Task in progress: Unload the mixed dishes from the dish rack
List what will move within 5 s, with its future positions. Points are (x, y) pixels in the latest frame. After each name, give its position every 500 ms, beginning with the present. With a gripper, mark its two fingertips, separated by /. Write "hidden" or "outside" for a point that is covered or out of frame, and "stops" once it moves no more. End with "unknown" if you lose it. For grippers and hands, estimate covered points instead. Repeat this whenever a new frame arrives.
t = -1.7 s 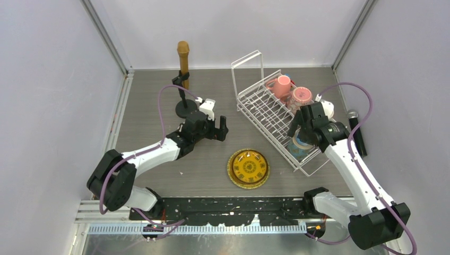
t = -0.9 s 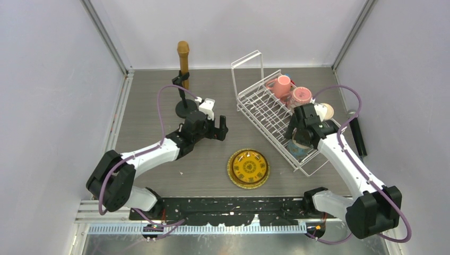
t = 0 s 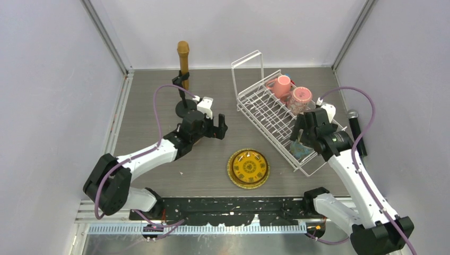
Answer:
blue patterned mug: (302, 144) (296, 128) (278, 117) (259, 111) (253, 111) (250, 112) (253, 115) (253, 118) (249, 117) (244, 117) (233, 123)
robot's left gripper: (208, 122)/(227, 127) (208, 122)/(226, 127) (218, 118)/(234, 123) (241, 117)/(247, 118) (246, 116)/(248, 118) (249, 117)/(249, 117) (251, 120)/(251, 121) (251, 123)/(251, 124) (247, 124)/(247, 125) (238, 117)/(238, 117) (235, 122)/(236, 123)
robot's right gripper: (296, 135)/(318, 142) (292, 125)/(314, 129) (273, 115)/(291, 116) (261, 107)/(271, 108) (255, 108)/(263, 110) (252, 106)/(257, 109) (256, 109)/(264, 113) (256, 113)/(264, 117) (255, 116)/(260, 120) (268, 112)/(272, 115) (278, 113)/(291, 115)

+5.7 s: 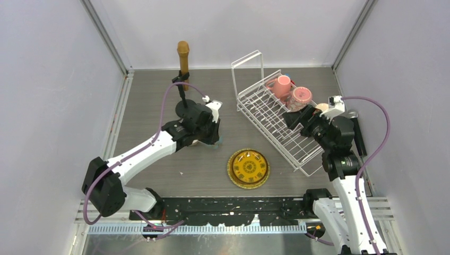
blue patterned mug: (210, 139) (194, 148) (179, 155) (170, 157) (167, 155) stops
robot's left gripper: (216, 137)/(218, 138) (200, 146)/(202, 147) (182, 154)/(184, 154) (175, 154)/(178, 154) (171, 151)/(173, 151) (169, 150)/(171, 149) (165, 150)/(173, 147) (156, 144)/(176, 136) (177, 123)/(196, 120) (181, 122)/(200, 120) (181, 122)/(200, 121)
robot's right gripper: (284, 113)/(300, 118) (294, 105)/(311, 112) (296, 104)/(313, 112) (298, 104)/(315, 113) (297, 105)/(315, 113) (297, 105)/(314, 114) (297, 107)/(314, 116) (298, 108)/(315, 117) (306, 110)/(324, 123) (314, 105)/(335, 118) (314, 105)/(335, 117)

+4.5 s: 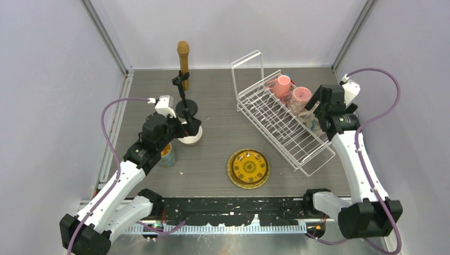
tall cream mug: (319, 118) (319, 118) (319, 118) (319, 118) (319, 119) (317, 120) (307, 118) (288, 111) (271, 102) (259, 101) (247, 111)
robot's left gripper: (181, 122)/(200, 120) (181, 122)/(200, 121) (182, 123)/(201, 122) (182, 123)/(201, 122) (182, 123)/(201, 122) (184, 124)/(203, 123) (185, 124)/(204, 124) (188, 125)/(206, 125) (204, 117)/(218, 123) (220, 104)/(228, 104) (229, 105)/(237, 103)
robot's right gripper: (314, 105)/(335, 118) (314, 105)/(335, 117) (314, 109)/(334, 119) (316, 109)/(334, 119) (316, 109)/(334, 120) (322, 109)/(340, 122) (313, 107)/(331, 119) (295, 102)/(309, 113) (279, 93)/(288, 102) (270, 92)/(275, 98) (255, 102)/(260, 104)

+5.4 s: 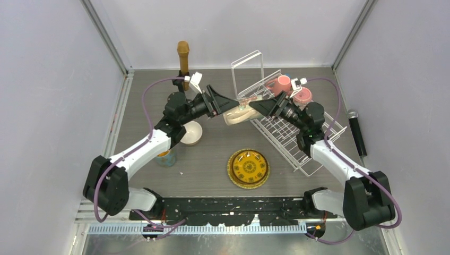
tall cream mug: (243, 111) (242, 111) (241, 111) (233, 117) (223, 126) (208, 143) (194, 157) (185, 162) (182, 163) stops
robot's left gripper: (233, 106)/(239, 103) (239, 103)/(240, 102) (240, 104)/(240, 104) (234, 107)/(235, 106) (224, 125)/(226, 125) (213, 145)/(216, 146) (201, 154)/(204, 155) (192, 160)/(195, 161) (189, 160)/(192, 160) (189, 162)/(191, 163) (187, 163)/(192, 164)
robot's right gripper: (250, 103)/(254, 103) (247, 101)/(250, 100) (248, 102)/(251, 102) (258, 101)/(262, 101) (269, 104)/(281, 104) (279, 102)/(295, 105) (280, 102)/(297, 105) (283, 102)/(300, 106) stops

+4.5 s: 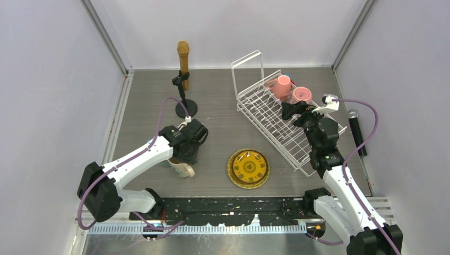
robot's left gripper: (189, 162)/(191, 163) (187, 163)/(192, 164) (179, 157)/(199, 161) (176, 150)/(198, 156) (191, 129)/(212, 133) (204, 125)/(224, 131) (204, 127)/(223, 133) stops
robot's right gripper: (283, 102)/(301, 106) (284, 103)/(302, 107) (285, 102)/(303, 107) (286, 102)/(305, 107) (291, 103)/(311, 111) (298, 89)/(317, 99) (297, 87)/(315, 97) (296, 86)/(314, 96) (296, 83)/(314, 94) (291, 87)/(309, 96) (291, 88)/(309, 98)

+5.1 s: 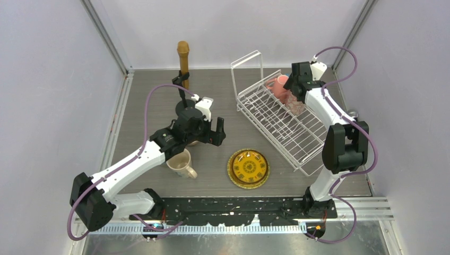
pink patterned mug: (295, 101) (295, 101) (295, 101) (297, 103) (299, 105) (300, 106) (303, 100) (292, 95) (282, 93) (274, 91) (265, 91)
robot's left gripper: (206, 129)/(225, 135) (206, 129)/(225, 135) (206, 129)/(225, 136) (206, 129)/(225, 135) (206, 129)/(225, 135) (207, 129)/(226, 135) (207, 129)/(226, 135) (210, 126)/(229, 132) (228, 111)/(245, 117) (248, 96)/(262, 101) (258, 95)/(266, 100)
robot's right gripper: (291, 88)/(309, 98) (292, 90)/(310, 100) (293, 90)/(310, 100) (294, 91)/(312, 101) (300, 93)/(318, 104) (298, 95)/(315, 106) (305, 87)/(322, 100) (298, 82)/(311, 95) (287, 83)/(292, 97) (284, 80)/(283, 93) (275, 80)/(272, 91)

